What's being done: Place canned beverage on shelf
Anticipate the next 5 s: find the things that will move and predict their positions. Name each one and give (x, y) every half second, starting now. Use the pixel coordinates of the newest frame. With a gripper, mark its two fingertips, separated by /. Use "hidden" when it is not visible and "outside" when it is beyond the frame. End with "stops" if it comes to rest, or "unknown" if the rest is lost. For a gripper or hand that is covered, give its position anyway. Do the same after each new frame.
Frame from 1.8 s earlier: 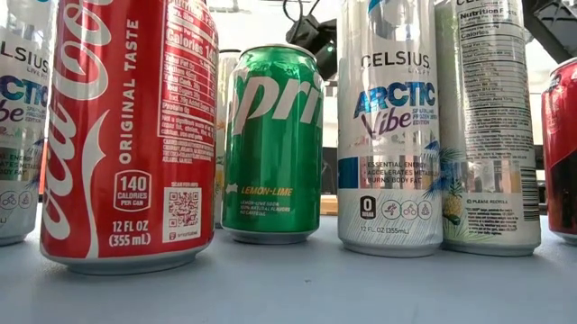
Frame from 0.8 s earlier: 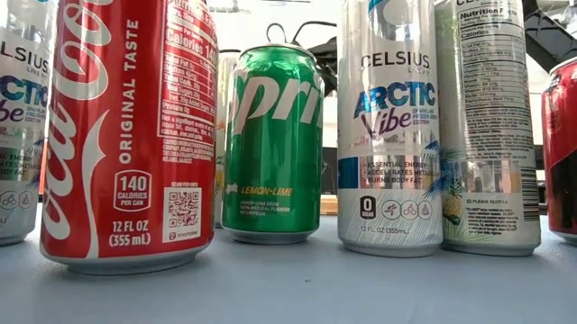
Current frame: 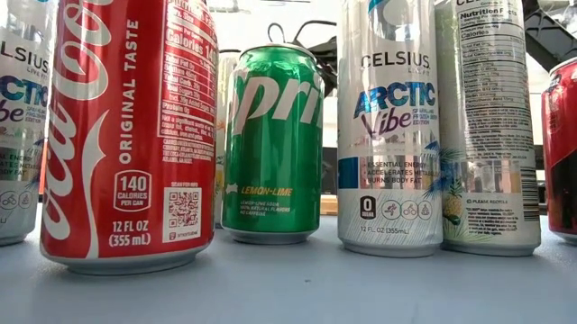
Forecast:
robot's right gripper: (251, 148)/(260, 152) (257, 147)/(268, 150) (259, 146)/(270, 148) (260, 149)/(272, 151) (258, 148)/(271, 151) (257, 148)/(269, 151) (257, 148)/(268, 151) (256, 147)/(267, 151) (256, 148)/(268, 153) (260, 150)/(275, 155) (262, 152)/(278, 157)

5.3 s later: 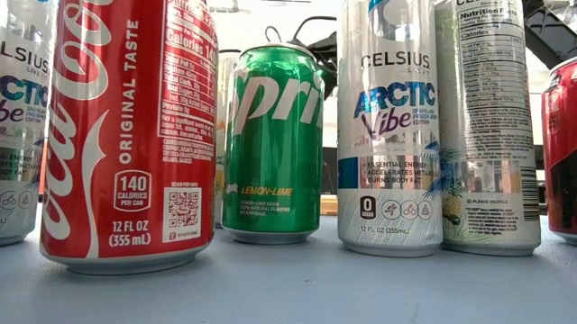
robot's right gripper: (260, 152)/(277, 156) (268, 155)/(285, 159) (258, 115)/(269, 124) (232, 96)/(245, 103) (223, 120)/(224, 120) (217, 139)/(217, 139) (226, 148)/(226, 148) (234, 150)/(234, 150) (240, 153)/(240, 153) (235, 144)/(235, 144) (277, 108)/(277, 108)

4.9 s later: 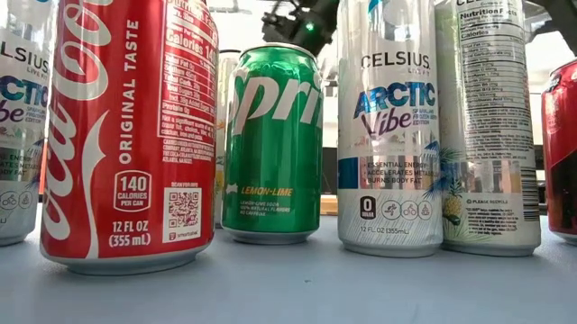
robot's right gripper: (270, 100)/(270, 100) (277, 141)/(277, 141) (270, 142)/(270, 142) (290, 146)/(290, 146) (290, 154)/(290, 154) (280, 158)/(280, 158) (296, 127)/(296, 127) (345, 24)/(347, 42) (369, 54)/(370, 86) (377, 69)/(371, 102) (373, 107)/(368, 132)

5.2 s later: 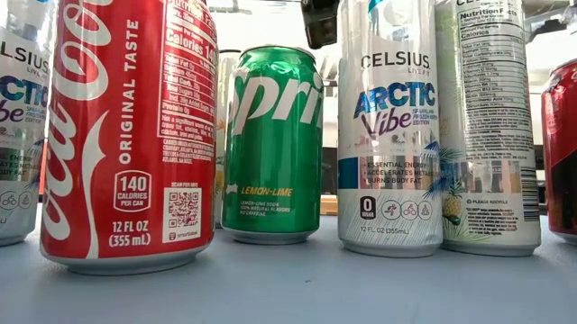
green Sprite can: hidden hidden (347, 142) (338, 104) (323, 128) (312, 147) hidden hidden hidden hidden hidden
robot's left gripper: outside outside outside outside outside outside (229, 3)/outside (229, 3)/outside (231, 7)/outside (253, 34)/(244, 10) (289, 70)/(278, 56)
robot's right gripper: (373, 108)/(369, 132) (379, 118)/(377, 132) (350, 106)/(356, 120) (332, 68)/(339, 80) (312, 116)/(318, 119) (309, 124)/(316, 129) (299, 132)/(307, 137) (295, 142)/(301, 147) (285, 138)/(295, 146) (301, 59)/(309, 74) (348, 6)/(356, 25)

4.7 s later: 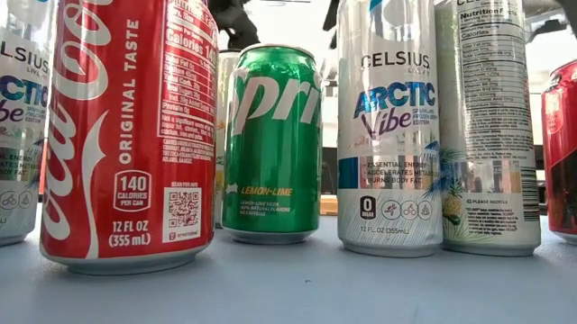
robot's left gripper: (274, 42)/(265, 21) (298, 85)/(288, 74) (297, 97)/(287, 88) (303, 117)/(291, 111) (305, 127)/(294, 122) (303, 129)/(293, 124) (312, 103)/(305, 97) (307, 120)/(306, 113) (305, 130)/(305, 124) (310, 109)/(316, 101) (301, 112)/(320, 105)
robot's right gripper: (326, 30)/(333, 47) (353, 4)/(361, 23) (360, 10)/(367, 28) (363, 6)/(368, 25) (368, 7)/(372, 26) (369, 7)/(373, 26) (370, 6)/(372, 25) (374, 7)/(376, 25) stops

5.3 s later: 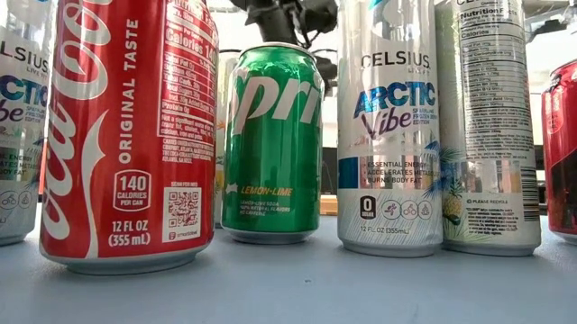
robot's left gripper: (302, 126)/(325, 121) (300, 140)/(322, 136) (301, 141)/(309, 137) (312, 133)/(307, 127) (315, 131)/(296, 133) (310, 135)/(288, 139) (304, 141)/(281, 144) (309, 138)/(287, 143) (307, 118)/(294, 120) (286, 94)/(285, 92) (296, 135)/(296, 135)

